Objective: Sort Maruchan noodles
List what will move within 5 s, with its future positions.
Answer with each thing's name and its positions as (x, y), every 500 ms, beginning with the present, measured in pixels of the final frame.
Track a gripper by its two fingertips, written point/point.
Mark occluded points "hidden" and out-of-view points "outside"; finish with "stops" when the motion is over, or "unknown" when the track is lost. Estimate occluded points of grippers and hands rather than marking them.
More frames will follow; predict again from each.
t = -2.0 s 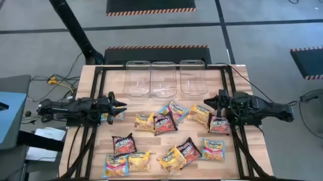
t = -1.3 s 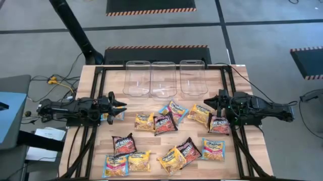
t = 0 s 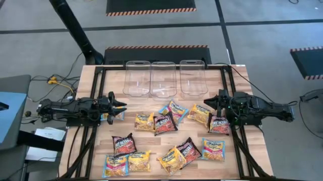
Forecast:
robot's left gripper: (127, 105)/(127, 109) (127, 105)/(127, 109) (127, 105)/(127, 108) (126, 101)/(126, 104) (125, 98)/(126, 100) (127, 105)/(127, 108) (128, 109)/(126, 115) (124, 104)/(120, 111) (127, 102)/(125, 111) (130, 103)/(129, 111) (136, 105)/(136, 113)

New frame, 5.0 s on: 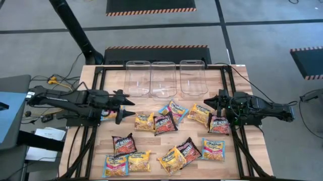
yellow Maruchan noodle packet: (144, 122) (144, 122) (145, 122) (147, 122) (149, 122) (151, 121) (151, 124) (154, 120) (152, 102) (144, 79) (141, 67)
robot's left gripper: (136, 105)/(136, 113) (141, 109)/(143, 117) (144, 114)/(145, 122) (143, 118)/(145, 126) (144, 118)/(146, 126) (144, 120)/(145, 125) (146, 126)/(146, 126) (151, 121)/(151, 121) (151, 102)/(151, 102) (141, 76)/(141, 76) (138, 61)/(138, 61)

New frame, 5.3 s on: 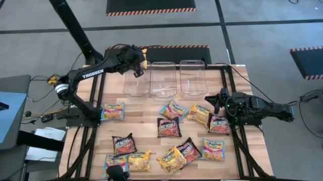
yellow Maruchan noodle packet: (139, 59) (140, 62) (140, 64) (140, 66) (140, 69) stops
robot's left gripper: (138, 59)/(138, 59) (139, 63)/(139, 63) (139, 65)/(139, 65) (139, 67)/(139, 67) (136, 67)/(138, 69) (137, 70)/(139, 72) (137, 69)/(139, 71) (139, 68)/(140, 69) (144, 74)/(145, 75) (147, 80)/(148, 82) (147, 80)/(149, 82)
robot's right gripper: (205, 98)/(205, 97) (206, 95)/(207, 94) (206, 94)/(207, 93) (206, 94)/(207, 93) (206, 94)/(207, 93) (206, 94)/(207, 93) (206, 92)/(206, 92) (206, 89)/(207, 88) (221, 84)/(220, 78) (224, 84)/(223, 77) (216, 102)/(212, 97)

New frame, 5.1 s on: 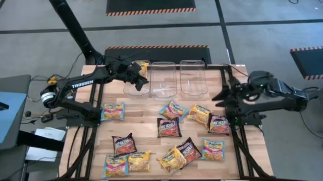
blue Maruchan noodle packet: (213, 150) (213, 150) (213, 150) (213, 150) (213, 150) (213, 151) (214, 153) (212, 152) (210, 144) (204, 125) (195, 100)
robot's right gripper: (214, 106)/(211, 101) (214, 131)/(213, 125) (214, 146)/(215, 139) (214, 152)/(216, 145) (213, 153)/(217, 146) (211, 155)/(215, 147) (212, 153)/(214, 150) (211, 154)/(211, 154) (211, 148)/(211, 147) (206, 124)/(206, 124) (200, 97)/(200, 97)

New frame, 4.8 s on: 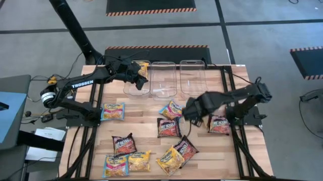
blue Maruchan noodle packet: (196, 111) (193, 83) (193, 66) (192, 66) (190, 68) (189, 71) stops
robot's left gripper: (146, 79)/(148, 80) (146, 80)/(148, 81) (146, 80)/(147, 81) (145, 78)/(147, 80) (145, 78)/(147, 80) (145, 78)/(147, 80) (145, 78)/(147, 80) (145, 79)/(147, 81) (151, 76)/(154, 80) (160, 87)/(160, 92) (162, 98)/(162, 106)
robot's right gripper: (201, 108)/(201, 108) (198, 83)/(198, 83) (192, 66)/(192, 66) (193, 66)/(193, 66) (191, 71)/(192, 71) (191, 73)/(192, 71) (190, 74)/(192, 71) (190, 70)/(192, 66) (192, 62)/(195, 59) (195, 62)/(199, 58) (191, 69)/(194, 64)

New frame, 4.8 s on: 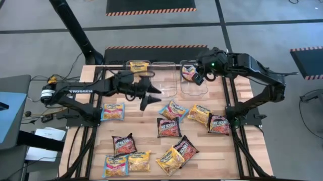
black Fire Noodle packet: (169, 127) (169, 127) (169, 127) (169, 127) (169, 127) (169, 128) (169, 129) (168, 128) (164, 119) (161, 110) (159, 105)
robot's left gripper: (162, 94)/(161, 101) (162, 102)/(162, 110) (165, 113)/(164, 121) (167, 122)/(167, 129) (169, 121)/(169, 128) (168, 123)/(168, 130) (165, 127)/(166, 129) (164, 131)/(164, 131) (161, 124)/(161, 124) (157, 111)/(157, 111) (157, 104)/(157, 104)
robot's right gripper: (193, 66)/(196, 62) (188, 71)/(191, 67) (184, 76)/(188, 72) (184, 80)/(187, 77) (184, 82)/(187, 79) (185, 83)/(188, 80) (185, 83)/(188, 80) (185, 83)/(188, 80) (184, 83)/(188, 79) (180, 86)/(185, 81) (169, 88)/(172, 83)

